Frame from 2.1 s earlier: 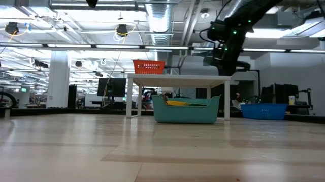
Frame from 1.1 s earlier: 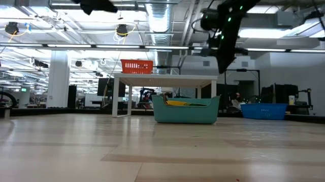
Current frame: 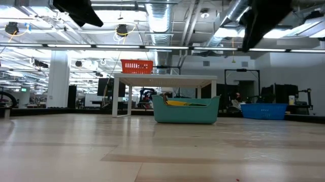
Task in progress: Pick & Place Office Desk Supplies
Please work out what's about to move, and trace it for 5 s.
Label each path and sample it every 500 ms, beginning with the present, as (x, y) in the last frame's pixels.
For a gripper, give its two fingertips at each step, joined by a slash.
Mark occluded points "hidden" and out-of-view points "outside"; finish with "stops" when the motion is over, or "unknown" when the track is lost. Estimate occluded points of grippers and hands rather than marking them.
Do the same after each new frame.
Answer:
teal plastic bin: (186, 111) (186, 111) (186, 111) (187, 111) (189, 111) (193, 110) (197, 89) (196, 49) (198, 48) (201, 63) (197, 52)
robot's right gripper: (248, 48)/(244, 51) (230, 78)/(220, 78) (220, 94)/(209, 92) (223, 105)/(210, 101) (222, 112)/(213, 108) (218, 110)/(217, 110) (235, 103)/(235, 103) (216, 32)/(216, 32) (203, 30)/(203, 30) (197, 56)/(197, 56) (187, 44)/(187, 44)

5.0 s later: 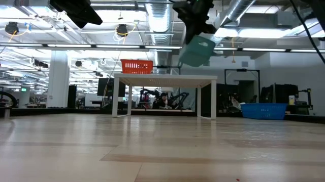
teal plastic bin: (197, 52) (189, 55) (187, 59) (185, 64) (187, 66) (187, 66) (187, 66) (187, 66) (187, 66) (187, 66) (182, 66)
robot's left gripper: (101, 23)/(100, 22) (101, 22)/(100, 21) (100, 23)/(100, 23) (100, 24)/(99, 23) (100, 24)/(99, 23) (97, 31)/(96, 30) stops
robot's right gripper: (187, 44)/(187, 44) (179, 47)/(179, 47) (172, 58)/(172, 58) (174, 60)/(174, 60) (171, 59)/(174, 60) (177, 46)/(178, 46) (196, 48)/(196, 48) (206, 62)/(206, 62) (203, 65)/(203, 65) (202, 68)/(202, 68) (197, 66)/(197, 66)

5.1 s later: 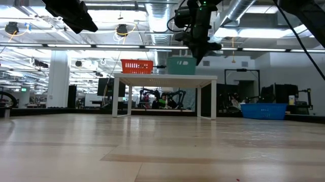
teal plastic bin: (181, 66) (176, 66) (167, 66) stops
robot's left gripper: (96, 31)/(95, 30) (96, 31)/(95, 30) (95, 31)/(94, 30) (95, 31)/(94, 30) (95, 30)/(94, 30) (93, 35)/(92, 34) (91, 39)/(90, 38) (92, 37)/(92, 36) (93, 36)/(92, 36) (94, 34)/(94, 34) (95, 32)/(94, 31)
robot's right gripper: (196, 65)/(196, 65) (194, 66)/(194, 66) (188, 75)/(188, 75) (185, 74)/(185, 74) (189, 73)/(189, 73) (206, 58)/(206, 58) (240, 74)/(240, 74) (244, 89)/(246, 89) (250, 89)/(257, 88) (260, 99)/(266, 96) (256, 96)/(262, 94)

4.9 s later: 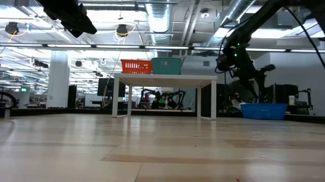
blue slotted basket: (264, 111) (264, 111) (264, 111) (264, 111) (263, 90) (253, 72) (242, 55) (232, 44) (224, 35) (223, 56) (199, 94)
robot's right gripper: (256, 96)/(262, 94) (242, 102)/(248, 101) (248, 106)/(254, 104) (252, 113)/(254, 112) (250, 96)/(251, 96) (243, 58)/(243, 58) (249, 46)/(249, 46) (251, 51)/(251, 51) (248, 37)/(248, 37) (279, 70)/(279, 70) (254, 105)/(250, 105)

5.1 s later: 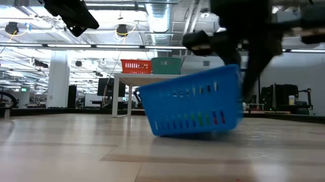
blue slotted basket: (192, 103) (191, 106) (190, 110) (190, 110) (190, 110) (190, 110) (190, 110) (186, 110) (180, 109) (179, 109) (177, 109)
robot's left gripper: (97, 27)/(96, 26) (97, 27)/(96, 26) (97, 27)/(96, 26) (97, 27)/(96, 26) (94, 25)/(94, 24) (101, 15)/(100, 14) (106, 10)/(106, 9) (100, 5)/(100, 3) (99, 1)/(98, 0) stops
robot's right gripper: (245, 98)/(239, 97) (241, 75)/(223, 78) (215, 75)/(215, 81) (223, 70)/(226, 74) (228, 42)/(238, 53) (243, 48)/(260, 61) (227, 62)/(244, 71) (241, 90)/(263, 96) (226, 86)/(245, 92) (210, 85)/(227, 91) (203, 108)/(221, 115)

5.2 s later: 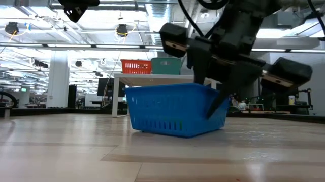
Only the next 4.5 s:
blue slotted basket: (177, 109) (208, 58) (223, 33) (214, 48) (204, 63) (202, 65) (199, 65) (196, 67) stops
robot's left gripper: (98, 3)/(97, 2) (98, 4)/(97, 3) (95, 11)/(94, 9) stops
robot's right gripper: (196, 109)/(210, 115) (241, 70)/(242, 71) (247, 36)/(247, 36) (231, 50)/(231, 50) (217, 62)/(217, 62) (215, 65)/(215, 65) (210, 65)/(212, 65) (208, 65)/(211, 66) (212, 66)/(216, 67) (204, 61)/(209, 63)

